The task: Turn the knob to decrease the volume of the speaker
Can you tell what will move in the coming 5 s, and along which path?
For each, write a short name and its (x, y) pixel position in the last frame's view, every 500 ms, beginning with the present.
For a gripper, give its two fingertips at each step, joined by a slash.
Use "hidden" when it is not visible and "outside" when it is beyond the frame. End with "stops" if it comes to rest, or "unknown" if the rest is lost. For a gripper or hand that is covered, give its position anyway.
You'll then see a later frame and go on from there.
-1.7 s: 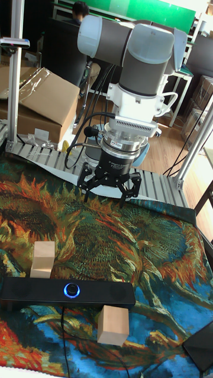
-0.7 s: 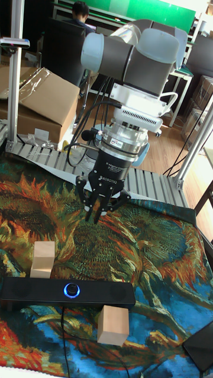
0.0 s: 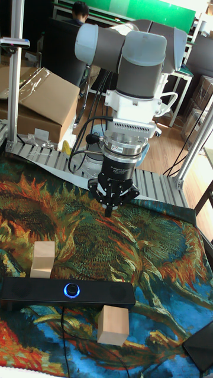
black two-finger gripper: (106, 217)/(109, 217) (104, 220)/(107, 221) (100, 226)/(103, 227) (95, 232)/(99, 232) (93, 235)/(96, 235) (95, 233)/(99, 233) (98, 230)/(101, 231) (99, 229)/(103, 229) (97, 227)/(101, 227) (94, 225)/(100, 225) (87, 230)/(95, 228)

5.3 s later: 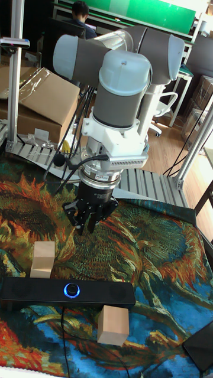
black two-finger gripper: (80, 235)/(91, 233) (80, 246)/(91, 243) (79, 258)/(91, 254) (79, 264)/(92, 261) (79, 271)/(94, 267) (76, 273)/(92, 268) (73, 274)/(89, 269) (71, 278)/(85, 270) (70, 285)/(80, 274) (70, 289)/(78, 277) (69, 290)/(77, 278)

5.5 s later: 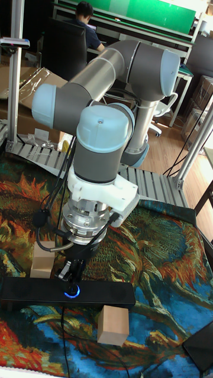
black two-finger gripper: (68, 292)/(76, 280) (67, 292)/(76, 280) (67, 292)/(76, 280) (67, 293)/(76, 281) (68, 294)/(76, 282) (68, 295)/(76, 284) (68, 296)/(76, 285) (69, 296)/(76, 286) (69, 295)/(75, 286) stops

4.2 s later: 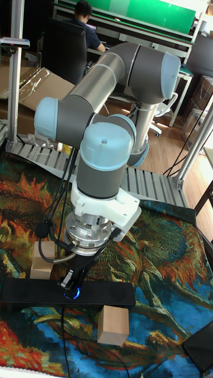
black soundbar speaker: (68, 295) (67, 295) (67, 295) (66, 294) (65, 291) (64, 290) (63, 291) (62, 291) (62, 291) (61, 290) (60, 289)
black volume knob with blue ring: (72, 291) (72, 291) (72, 292) (71, 289) (70, 285) (69, 284) (69, 285) (68, 285) (67, 284) (67, 283) (66, 281)
black two-finger gripper: (69, 295)/(75, 287) (69, 296)/(74, 287) (70, 296)/(74, 287) (70, 294)/(73, 284) (69, 291)/(71, 281) (69, 289)/(70, 280) (69, 290)/(69, 280) (70, 290)/(69, 280) (70, 288)/(67, 279) (70, 287)/(66, 279) (69, 284)/(63, 277)

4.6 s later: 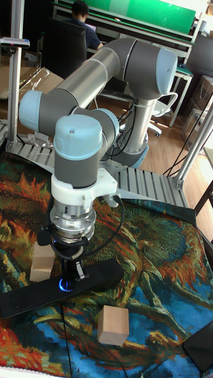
black soundbar speaker: (61, 290) (60, 289) (58, 287) (56, 285) stops
black volume knob with blue ring: (67, 283) (65, 281) (64, 279) (62, 276) stops
black two-finger gripper: (70, 287)/(65, 279) (69, 284)/(63, 277) (68, 281)/(61, 275) (67, 278)/(58, 273) (64, 278)/(56, 272) (62, 278)/(54, 272) (60, 278)/(53, 271) (60, 280)/(58, 272) (60, 283)/(62, 273) (60, 282)/(66, 276) (61, 282)/(69, 278)

